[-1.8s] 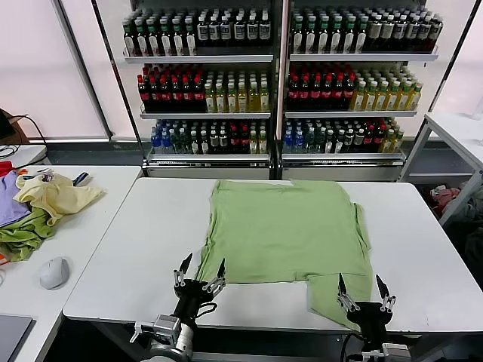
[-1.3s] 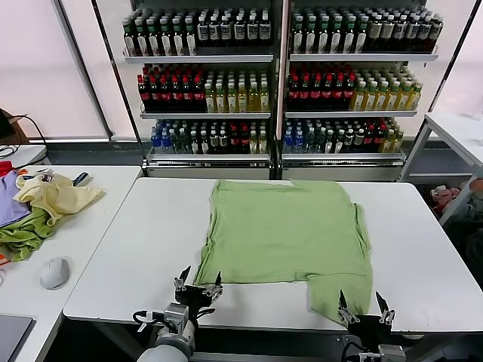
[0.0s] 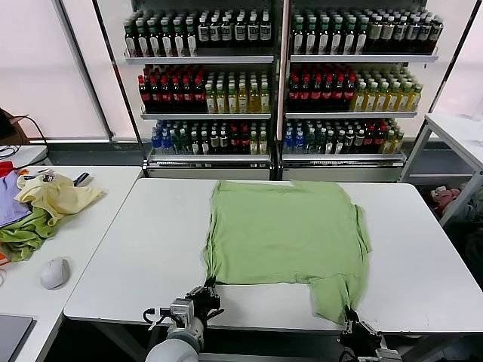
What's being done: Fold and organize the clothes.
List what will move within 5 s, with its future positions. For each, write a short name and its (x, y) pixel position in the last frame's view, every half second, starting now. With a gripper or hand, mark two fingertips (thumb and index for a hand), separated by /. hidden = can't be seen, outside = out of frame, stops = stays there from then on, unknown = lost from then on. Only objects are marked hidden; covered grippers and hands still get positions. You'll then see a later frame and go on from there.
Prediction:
light green shirt: (290, 238) (289, 231) (289, 224) (288, 217) (287, 217) (287, 216) (287, 216) (287, 216) (287, 222) (288, 238) (286, 249)
grey handheld controller: hidden hidden (478, 131) (472, 134) (474, 136) (470, 145) (468, 150) (467, 155) hidden hidden hidden
human hand: outside outside (480, 126)/(465, 146) (477, 124)/(457, 149) (479, 127)/(458, 149) (478, 135)/(456, 158) (474, 140)/(456, 164) (472, 143)/(455, 168) outside outside outside
robot's left gripper: (212, 281)/(214, 282) (209, 254)/(211, 254) (213, 234)/(215, 234) (215, 220)/(217, 220) (214, 218)/(216, 218) (198, 224)/(217, 226) (203, 232)/(223, 234) (211, 238)/(215, 239) (209, 242)/(211, 242) (206, 261)/(208, 261) (188, 281)/(196, 281)
robot's right gripper: (350, 306)/(347, 306) (358, 274)/(356, 274) (361, 244)/(359, 244) (355, 222)/(353, 222) (345, 216)/(338, 217) (369, 228)/(345, 229) (375, 246)/(352, 246) (362, 252)/(355, 252) (363, 260)/(360, 260) (368, 278)/(365, 278) (376, 277)/(361, 279)

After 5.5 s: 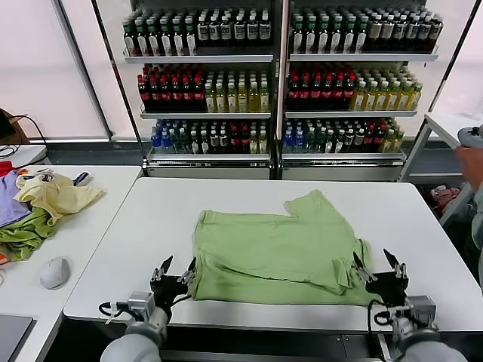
light green shirt: (281, 255) (281, 255) (281, 255) (281, 255) (278, 253) (277, 252) (277, 252) (277, 258) (276, 267) (276, 267) (272, 266)
grey handheld controller: (471, 138) (463, 139) (455, 139) (447, 140) (449, 140) (463, 126) (477, 128) (480, 141) (479, 150) (467, 170) (454, 171)
human hand: (480, 128)/(456, 152) (470, 127)/(449, 152) (459, 126)/(442, 152) (449, 125)/(435, 152) (451, 125)/(438, 153) (467, 114)/(451, 142) (480, 122)/(465, 146) (481, 138)/(468, 157) (481, 147)/(465, 163) (475, 157)/(449, 183) (458, 157)/(436, 189)
robot's left gripper: (171, 256)/(196, 257) (187, 227)/(213, 229) (194, 210)/(219, 212) (198, 213)/(220, 215) (207, 218)/(215, 219) (209, 215)/(210, 215) (206, 207)/(208, 207) (202, 231)/(204, 231) (197, 247)/(207, 249) (178, 253)/(204, 256) (184, 263)/(196, 264)
robot's right gripper: (383, 242)/(350, 245) (356, 211)/(329, 213) (344, 200)/(319, 201) (333, 201)/(310, 202) (322, 206)/(311, 207) (321, 202)/(319, 202) (327, 196)/(325, 196) (342, 219)/(339, 219) (347, 242)/(337, 242) (358, 252)/(330, 253) (360, 253)/(329, 254)

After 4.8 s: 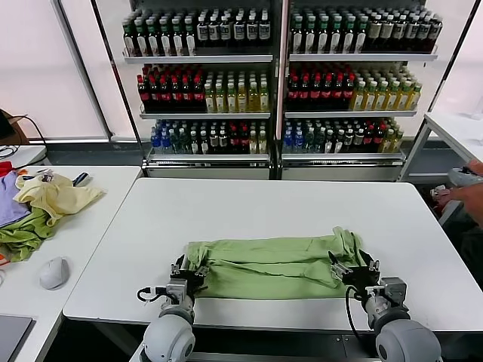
light green shirt: (276, 267) (265, 265) (209, 258) (217, 258) (226, 257) (231, 258) (231, 259) (231, 259) (206, 254) (165, 246) (174, 242)
grey handheld controller: (463, 177) (440, 162) (442, 109) hidden hidden hidden (467, 154) (459, 169) (458, 151) (467, 115) hidden
human hand: (469, 163)/(442, 196) (442, 148)/(428, 179) (448, 91)/(425, 128) outside outside outside (472, 142)/(452, 168) (458, 156)/(450, 185) (456, 137)/(451, 168) (468, 101)/(459, 135) outside
robot's left gripper: (182, 261)/(201, 262) (181, 264)/(184, 264) (124, 236)/(127, 235) (155, 213)/(157, 213) (229, 222)/(231, 221) (249, 228)/(266, 225) (184, 237)/(211, 235) (191, 252)/(206, 251) (190, 257)/(192, 256) (141, 229)/(143, 228) (154, 205)/(156, 204)
robot's right gripper: (360, 253)/(330, 255) (358, 249)/(328, 250) (354, 242)/(324, 243) (357, 241)/(327, 242) (359, 237)/(329, 238) (358, 235)/(328, 235) (355, 234)/(325, 235) (359, 234)/(328, 235) (359, 231)/(328, 232) stops

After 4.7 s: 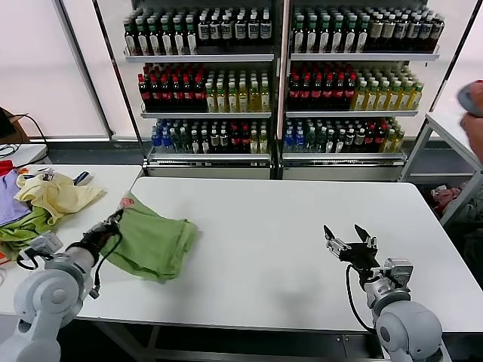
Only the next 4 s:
light green shirt: (149, 242) (191, 241) (227, 242) (233, 244) (237, 242) (254, 236) (272, 229) (295, 225) (295, 225)
grey handheld controller: (471, 100) hidden hidden hidden (480, 136) hidden hidden hidden hidden
human hand: (472, 87)/(462, 121) outside outside outside (481, 134)/(469, 154) outside outside outside outside
robot's left gripper: (120, 212)/(122, 212) (196, 211)/(198, 211) (269, 219)/(277, 219) (236, 215)/(261, 214) (168, 227)/(197, 224) (153, 234)/(184, 231) (157, 236)/(188, 233) (168, 239)/(199, 238) (180, 244)/(211, 244)
robot's right gripper: (355, 228)/(325, 229) (360, 230)/(329, 230) (367, 228)/(336, 227) (331, 225)/(302, 226) (285, 225)/(259, 226) (273, 229)/(258, 230) (305, 220)/(299, 221) (343, 203)/(323, 207) (372, 221)/(342, 222)

